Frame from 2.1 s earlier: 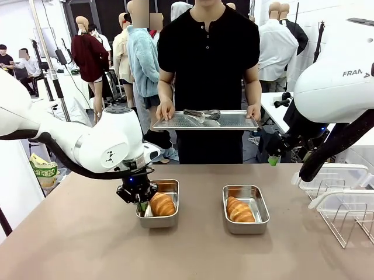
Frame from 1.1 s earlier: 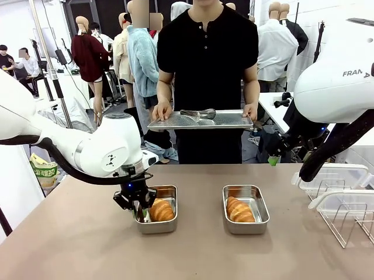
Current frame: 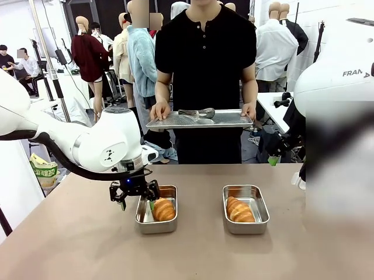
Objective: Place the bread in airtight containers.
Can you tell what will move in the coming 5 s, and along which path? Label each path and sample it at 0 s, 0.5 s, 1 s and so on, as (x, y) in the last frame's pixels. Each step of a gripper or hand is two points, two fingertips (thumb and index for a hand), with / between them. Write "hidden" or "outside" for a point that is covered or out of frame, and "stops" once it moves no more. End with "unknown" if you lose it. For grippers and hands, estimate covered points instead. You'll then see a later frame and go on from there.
flat metal tray: (200, 119) (200, 120) (202, 119) (202, 119) (203, 118) (210, 117) (235, 111) (277, 104) (297, 110) (307, 119) (308, 120)
metal tongs: (196, 114) (197, 115) (198, 114) (198, 114) (199, 114) (204, 113) (223, 108) (269, 100) (290, 108) (302, 118) (302, 119)
hand on the left: (165, 118)/(160, 120) (165, 118)/(161, 121) (167, 118)/(162, 120) (167, 118)/(162, 120) (168, 117)/(163, 119) (172, 116)/(168, 118) (195, 116)/(191, 121) (268, 109)/(269, 115) (300, 114)/(302, 122) (319, 122)/(321, 130) (276, 136)/(276, 143)
hand on the right: (242, 115)/(248, 120) (242, 116)/(248, 120) (243, 116)/(250, 120) (243, 115)/(250, 120) (244, 115)/(250, 119) (248, 113)/(255, 117) (264, 106)/(269, 106) (275, 94)/(277, 96) (276, 100)/(278, 103) (274, 108)/(278, 112) (269, 112)/(273, 116)
robot's left gripper: (152, 209)/(126, 209) (152, 209)/(126, 209) (152, 209)/(126, 209) (152, 209)/(126, 209) (152, 209)/(126, 209) (152, 207)/(126, 207) (143, 176)/(116, 176) (139, 165)/(111, 164) stops
robot's right gripper: (299, 160)/(271, 164) (299, 160)/(271, 164) (299, 160)/(271, 164) (299, 160)/(271, 164) (299, 160)/(271, 164) (299, 160)/(271, 164) (299, 160)/(271, 164) (299, 160)/(271, 164) (302, 160)/(274, 166) (351, 166)/(350, 183) outside

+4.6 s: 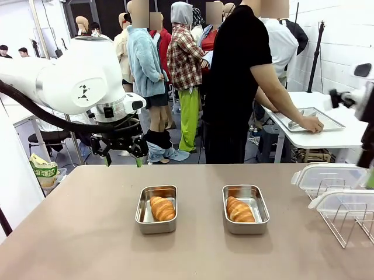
hand on the left: (320, 123)/(321, 131) (266, 139)/(264, 146) (212, 156)/(207, 161) (188, 159)/(184, 164) (165, 162)/(160, 167) (167, 162)/(162, 167) (178, 162)/(173, 167) (176, 162)/(171, 168) stops
hand on the right: (273, 109)/(278, 112) (268, 113)/(271, 117) (262, 116)/(265, 121) (251, 135)/(254, 140) (240, 155)/(243, 159) (244, 160)/(247, 164) (250, 161)/(252, 166) (247, 161)/(250, 166) (245, 161)/(248, 166) stops
robot's right gripper: (363, 169)/(371, 187) outside (358, 165)/outside (358, 171)/outside (358, 170)/outside (359, 170)/outside (352, 168)/outside (354, 174)/outside (345, 176)/(368, 199) (345, 181)/(368, 203) (346, 190)/(370, 211)

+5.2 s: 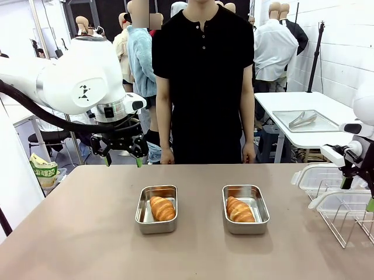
clear plastic lid: (352, 205) (352, 205) (352, 205) (352, 204) (352, 200) (352, 191) (354, 181) (350, 163) (321, 137) (278, 110) (261, 103)
robot's right gripper: (346, 191)/(370, 212) (347, 198)/(362, 211) (351, 198)/(355, 201) (351, 198)/(354, 201) (352, 194)/(355, 197) (354, 184)/(358, 188) (359, 172)/(363, 175) (360, 156)/(364, 160) (335, 124)/(339, 127) (286, 102)/(289, 105) (269, 96)/(273, 98)

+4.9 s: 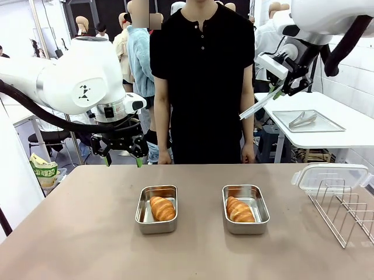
hand on the left: (171, 163)/(166, 168) (172, 163)/(167, 168) (186, 156)/(185, 161) (222, 124)/(228, 134) (242, 109)/(251, 117) (243, 111)/(251, 116) (243, 111)/(251, 117) (243, 111)/(251, 117) (241, 112)/(250, 116) (239, 113)/(248, 116) (238, 114)/(247, 117)
hand on the right: (243, 161)/(246, 166) (243, 161)/(246, 166) (247, 145)/(250, 155) (260, 108)/(267, 120) (268, 87)/(276, 99) (269, 87)/(276, 97) (269, 87)/(277, 98) (269, 87)/(278, 98) (271, 86)/(277, 98) (273, 86)/(277, 97) (274, 87)/(279, 95)
robot's right gripper: (270, 97)/(274, 99) (269, 95)/(272, 98) (269, 95)/(273, 98) (269, 95)/(273, 98) (269, 95)/(273, 98) (269, 96)/(273, 98) (269, 96)/(273, 98) (269, 96)/(273, 99) (268, 95)/(272, 98) (262, 88)/(278, 100) (262, 81)/(285, 99)

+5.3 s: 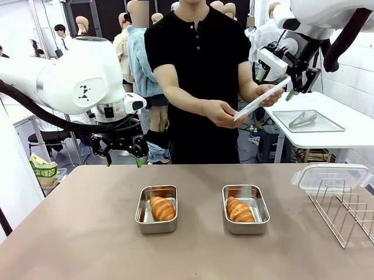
clear plastic lid: (262, 99) (255, 105) (234, 145) (242, 192) (245, 204) stops
hand on the left: (238, 114)/(247, 117) (232, 119)/(239, 122) (217, 147)/(213, 156) (229, 188)/(213, 200) (230, 201)/(217, 210) (228, 202)/(221, 211) (247, 215)/(246, 225) (251, 220)/(251, 232) (216, 176)/(214, 185) (168, 155)/(164, 160) (156, 161)/(152, 166)
hand on the right: (275, 87)/(280, 94) (269, 95)/(273, 102) (253, 136)/(255, 146) (257, 185)/(271, 191) (260, 198)/(272, 204) (261, 198)/(269, 206) (241, 180)/(245, 188) (235, 177)/(240, 187) (239, 165)/(243, 169) (239, 156)/(242, 159) (239, 157)/(241, 162)
robot's right gripper: (262, 81)/(286, 99) (262, 81)/(286, 99) (262, 81)/(286, 99) (289, 81)/(315, 99) (334, 119)/(362, 139) (343, 132)/(367, 156) stops

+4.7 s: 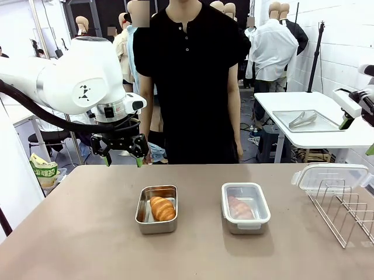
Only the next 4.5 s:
hand on the left: (151, 160)/(148, 165) (159, 161)/(155, 166) (167, 161)/(163, 167) (173, 162)/(169, 167) stops
hand on the right: (237, 156)/(240, 160) (240, 158)/(243, 163) (242, 161)/(245, 165) (245, 162)/(248, 166) (247, 162)/(251, 166) (248, 162)/(252, 166) (249, 162)/(252, 166) (246, 162)/(251, 166) stops
robot's right gripper: (344, 131)/(368, 154) (344, 131)/(368, 154) (347, 133)/(370, 156) (344, 149)/(364, 171) (327, 155)/(347, 175) (320, 164)/(339, 183) (323, 166)/(339, 185) (325, 172)/(334, 183) (328, 175)/(330, 177) (328, 174)/(330, 176)

